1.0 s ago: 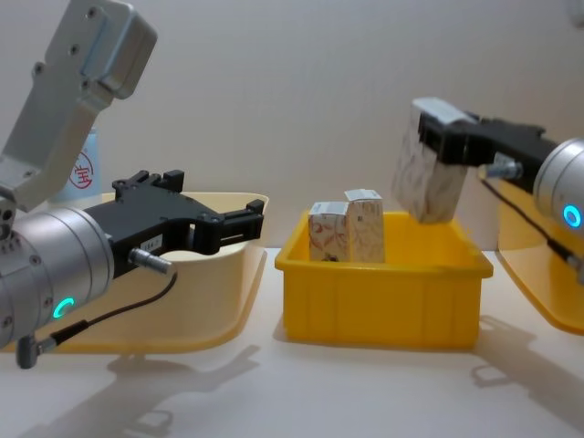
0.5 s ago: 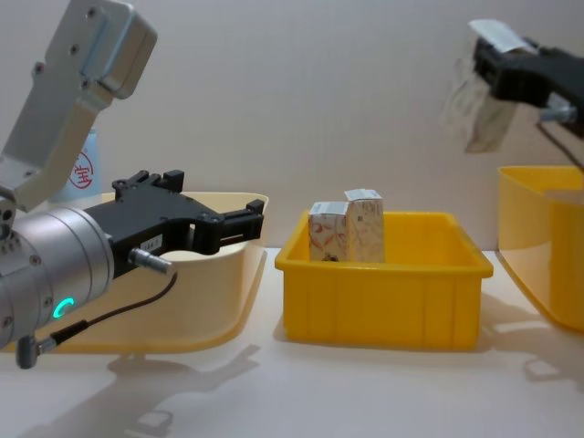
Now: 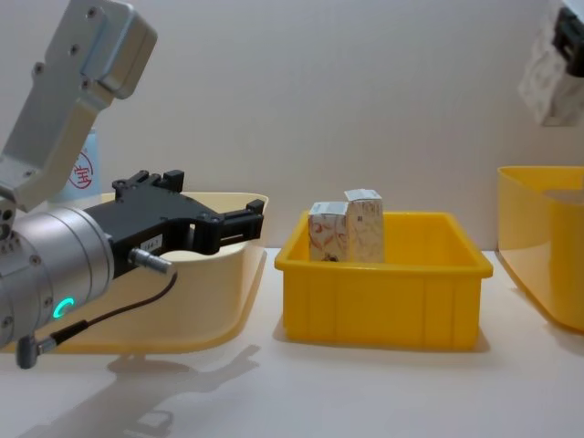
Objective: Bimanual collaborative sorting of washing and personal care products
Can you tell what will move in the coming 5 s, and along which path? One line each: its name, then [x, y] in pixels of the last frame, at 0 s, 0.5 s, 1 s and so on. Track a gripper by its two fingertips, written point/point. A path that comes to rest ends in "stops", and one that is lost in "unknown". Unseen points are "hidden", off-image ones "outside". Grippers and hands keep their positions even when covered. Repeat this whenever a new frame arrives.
white patterned carton: [559, 64] [581, 91] hidden hidden hidden hidden hidden hidden hidden [571, 195] [571, 195]
right gripper: [560, 30]/[582, 25] outside outside outside outside outside outside [581, 174]/[582, 172] [577, 170]/[582, 168] [573, 131]/[582, 130] [571, 101]/[582, 99]

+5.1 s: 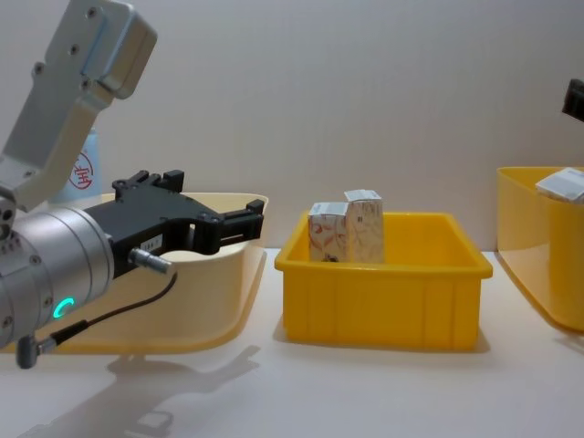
right gripper: [570, 95]/[582, 93] [559, 111]/[582, 110] [528, 159]/[582, 160] [504, 206]/[582, 202] stops

